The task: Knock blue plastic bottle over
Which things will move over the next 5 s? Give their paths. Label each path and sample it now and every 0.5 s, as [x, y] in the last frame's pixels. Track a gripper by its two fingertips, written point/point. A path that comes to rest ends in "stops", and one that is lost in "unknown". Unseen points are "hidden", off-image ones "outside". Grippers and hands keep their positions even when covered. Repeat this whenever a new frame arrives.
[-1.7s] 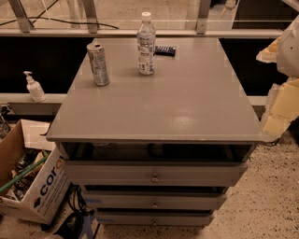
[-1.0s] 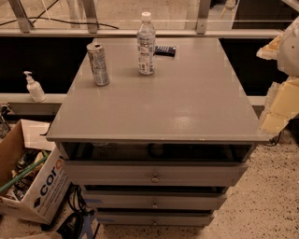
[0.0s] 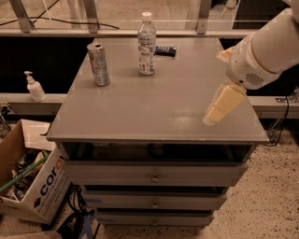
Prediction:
robot gripper: [207, 122]/[217, 56] [196, 118]/[209, 59] [189, 112]/[208, 59] [182, 102]/[206, 55] [171, 87]/[197, 48] [160, 82]/[181, 48] [148, 77]/[166, 48] [141, 72]/[155, 48] [141, 66]/[153, 47] [142, 61]/[151, 46] [143, 60]/[151, 47]

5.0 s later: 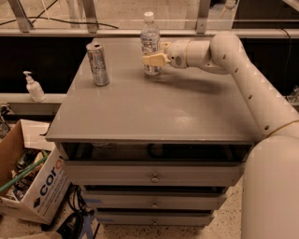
clear plastic bottle with blue label: [151, 46] [154, 44] [158, 44] [161, 48] [163, 59] [167, 72] [171, 82] [172, 88] stops
robot gripper: [143, 60]/[151, 47] [147, 60]/[154, 45] [152, 61]/[158, 45] [158, 66]/[162, 48] [164, 76]/[167, 57] [174, 87]/[174, 66] [181, 95]/[177, 73] [184, 100]/[177, 77] [185, 101]/[176, 77] [190, 103]/[171, 70] [197, 101]/[171, 58]

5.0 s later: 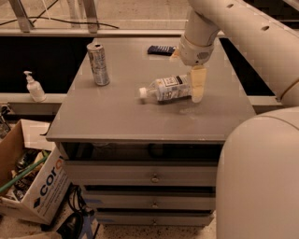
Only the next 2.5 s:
robot gripper: [197, 101]/[171, 58] [197, 94]/[179, 47] [199, 89]/[191, 38] [206, 88]/[202, 40] [214, 89]/[212, 42] [220, 90]/[217, 43]

